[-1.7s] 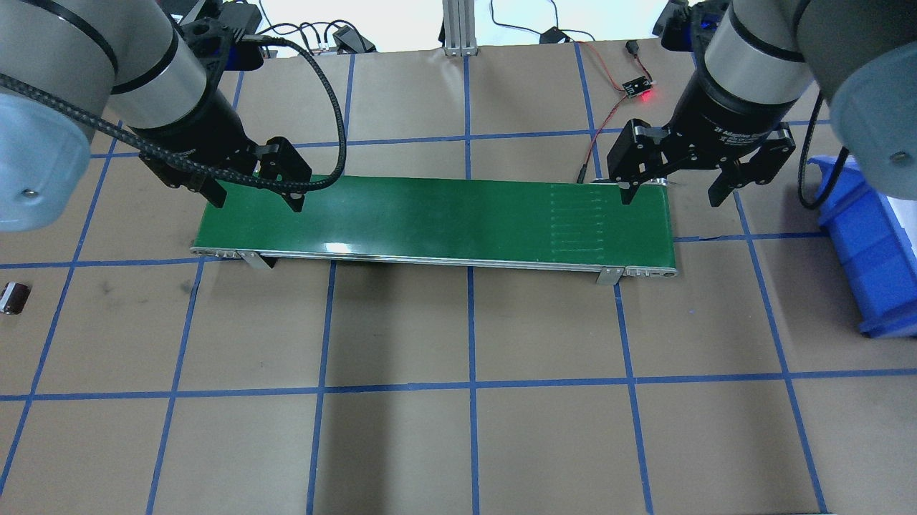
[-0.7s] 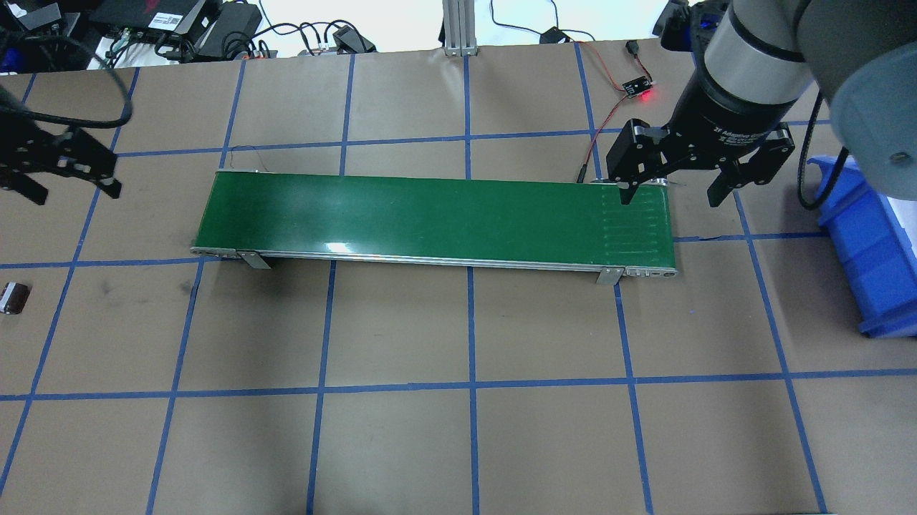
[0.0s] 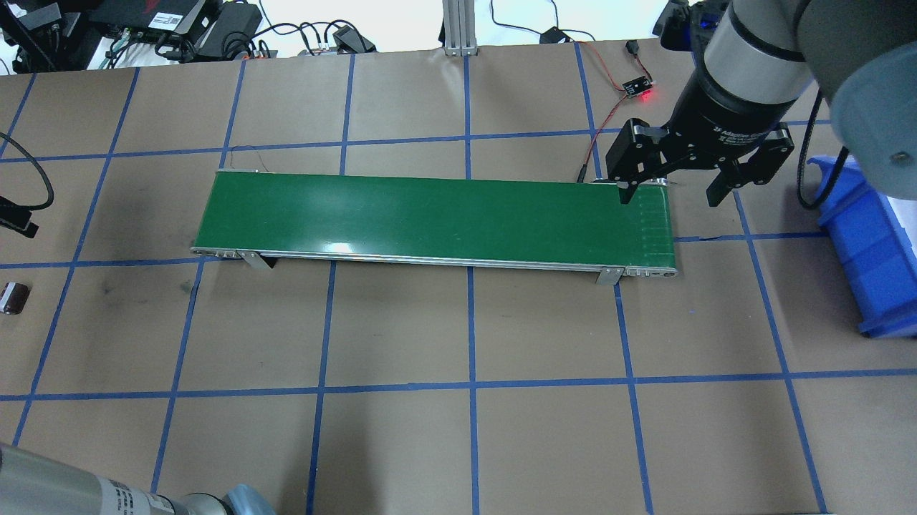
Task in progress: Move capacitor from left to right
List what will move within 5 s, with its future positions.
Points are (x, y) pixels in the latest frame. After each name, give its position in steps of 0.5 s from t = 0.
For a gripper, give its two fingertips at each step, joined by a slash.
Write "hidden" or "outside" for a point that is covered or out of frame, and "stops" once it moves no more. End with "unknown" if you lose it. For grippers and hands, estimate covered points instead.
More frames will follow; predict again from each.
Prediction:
small black capacitor: (13, 298) (13, 298) (13, 298) (13, 298) (13, 298) (13, 298) (10, 297) (9, 272) (60, 222) (139, 202) (216, 202)
robot's left gripper: outside/(31, 231) outside/(45, 249) outside/(29, 268) outside/(28, 286) outside/(33, 291) outside/(36, 295) (10, 293)/(27, 294) outside/(16, 279) (51, 208)/(69, 210) (169, 176)/(186, 182) (234, 187)/(251, 190)

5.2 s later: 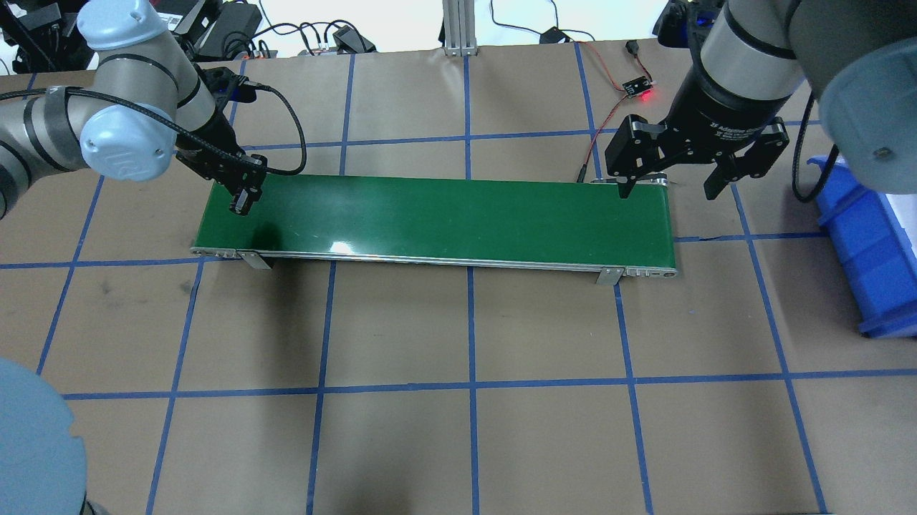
small black capacitor: (242, 202) (249, 206) (253, 201) (271, 197) (302, 197) (322, 199) (345, 199) (370, 200) (396, 200) (419, 201) (442, 202)
robot's left gripper: (240, 193)/(257, 196) (248, 204)/(265, 205) (249, 201)/(267, 202) (233, 166)/(277, 167) (221, 170)/(278, 169) (192, 170)/(266, 166) (179, 155)/(260, 152) (188, 137)/(265, 135) stops
robot's right gripper: (625, 192)/(705, 194) (615, 182)/(688, 180) (603, 184)/(671, 183) (602, 177)/(668, 174) (605, 178)/(669, 176) (602, 183)/(665, 180) (600, 191)/(659, 187) (593, 197)/(648, 194) (580, 193)/(632, 195) stops

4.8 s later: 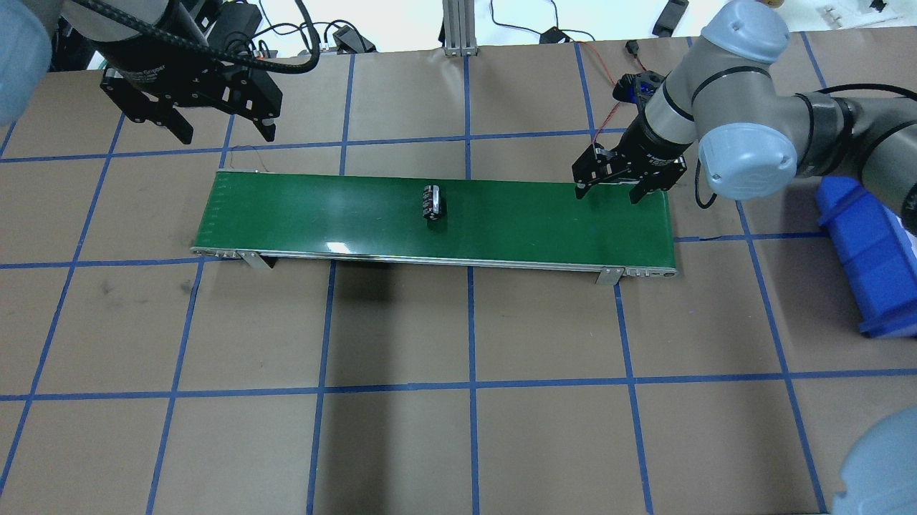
small black capacitor: (433, 202) (457, 203) (481, 204) (507, 205) (537, 205) (563, 207) (589, 211) (623, 196) (782, 172) (894, 156) hidden
robot's right gripper: (582, 191)/(633, 195) (582, 192)/(633, 196) (581, 193)/(631, 199) (579, 195)/(628, 202) (566, 196)/(615, 206) (562, 201)/(609, 210) (575, 209)/(617, 215) (612, 203)/(631, 204) (755, 164)/(777, 162) outside outside

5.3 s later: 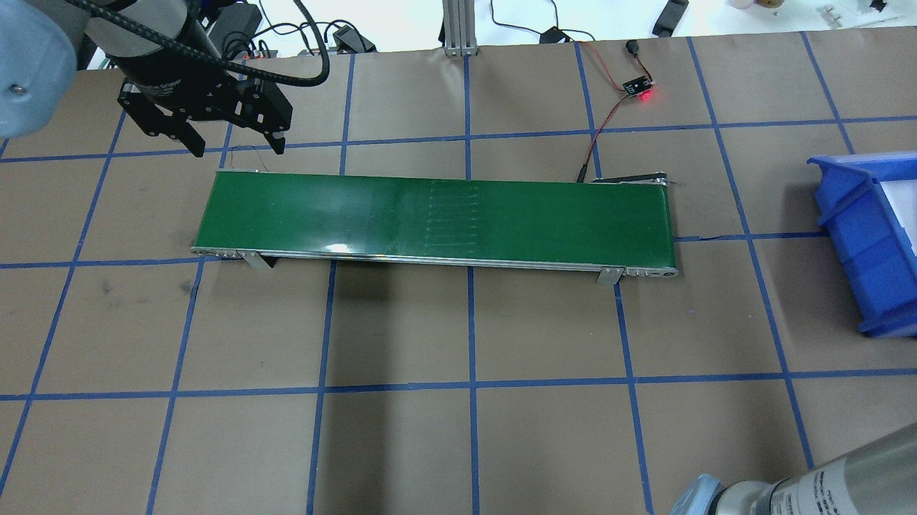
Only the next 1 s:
robot's right gripper: outside (900, 177)/outside (753, 169)/(826, 153)

